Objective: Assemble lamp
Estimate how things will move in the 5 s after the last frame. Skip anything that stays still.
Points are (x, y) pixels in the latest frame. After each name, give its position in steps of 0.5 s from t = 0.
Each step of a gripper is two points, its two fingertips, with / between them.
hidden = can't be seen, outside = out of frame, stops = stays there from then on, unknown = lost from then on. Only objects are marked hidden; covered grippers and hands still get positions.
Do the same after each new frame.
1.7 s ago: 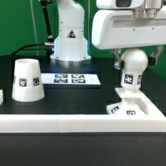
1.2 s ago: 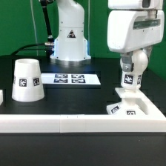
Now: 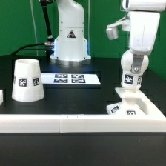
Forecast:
gripper: (136, 72)/(134, 67) (132, 72)/(133, 67) (125, 71)/(140, 68) (122, 71)/(143, 68) (119, 70)/(145, 70) (118, 69)/(144, 71) (122, 68)/(145, 72) (127, 67)/(140, 74) (129, 67)/(141, 75) (126, 67)/(150, 72) (122, 69)/(153, 70)

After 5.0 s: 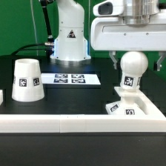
gripper: (122, 69)/(153, 70) (120, 71)/(150, 68) (122, 72)/(146, 67) (131, 72)/(142, 65) (133, 74)/(136, 66) (134, 74)/(135, 67) (131, 74)/(137, 68) (124, 72)/(142, 69) (121, 71)/(145, 70) (120, 69)/(146, 72) (124, 68)/(147, 73)

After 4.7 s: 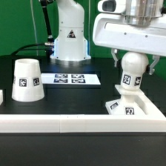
white lamp bulb: (134, 71) (134, 71) (131, 71) (130, 71) (131, 72) (130, 72) (130, 72) (130, 72) (125, 72) (121, 71) (119, 71)
white lamp base: (127, 103) (127, 103) (126, 104) (126, 104) (127, 105) (127, 105) (127, 105) (127, 105) (123, 105) (120, 105) (119, 105)
gripper: (122, 68)/(146, 73) (125, 67)/(145, 73) (127, 67)/(141, 74) (124, 66)/(149, 72) (122, 66)/(152, 69) (119, 70)/(146, 68) (121, 72)/(142, 67) (133, 73)/(138, 66) (140, 75)/(134, 67) (137, 73)/(136, 71) (136, 72)/(136, 72)

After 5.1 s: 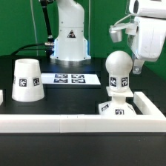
white lamp bulb: (119, 71) (119, 71) (119, 71) (119, 71) (119, 71) (120, 72) (123, 72) (124, 72) (126, 72) (129, 72) (130, 72)
white lamp base: (119, 105) (116, 105) (116, 105) (116, 105) (116, 105) (118, 104) (120, 105) (120, 105) (123, 105) (126, 105) (127, 105)
gripper: (136, 72)/(136, 72) (136, 74)/(132, 69) (136, 74)/(130, 66) (124, 74)/(120, 66) (119, 75)/(117, 68) (118, 74)/(120, 68) (115, 73)/(129, 70) (112, 72)/(133, 71) (112, 71)/(138, 72) (116, 70)/(142, 73) (119, 69)/(140, 74)

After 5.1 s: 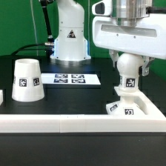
white lamp bulb: (130, 72) (128, 72) (125, 71) stops
white lamp base: (127, 105) (124, 104) (122, 104) stops
gripper: (120, 69)/(141, 74) (123, 68)/(138, 74) (127, 67)/(138, 75) (126, 67)/(139, 75) (127, 59)/(150, 63) (123, 59)/(147, 63) (93, 61)/(120, 62) (72, 62)/(99, 63) (69, 62)/(96, 63) (42, 58)/(67, 59) (30, 61)/(55, 62)

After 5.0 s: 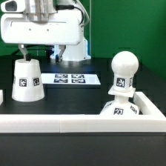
white conical lamp shade: (28, 81) (29, 81) (36, 81) (48, 80) (77, 72) (92, 51) (103, 39) (113, 26) (122, 34) (129, 56) (126, 65)
gripper: (30, 61)/(55, 62) (28, 70)/(53, 71) (39, 72)/(46, 72) (58, 74)/(59, 74) (95, 62)/(97, 63) (103, 46)/(105, 46) (103, 37)/(105, 37) (122, 10)/(124, 10) (144, 22)/(146, 22) (145, 45)/(147, 45) (144, 57)/(146, 57)

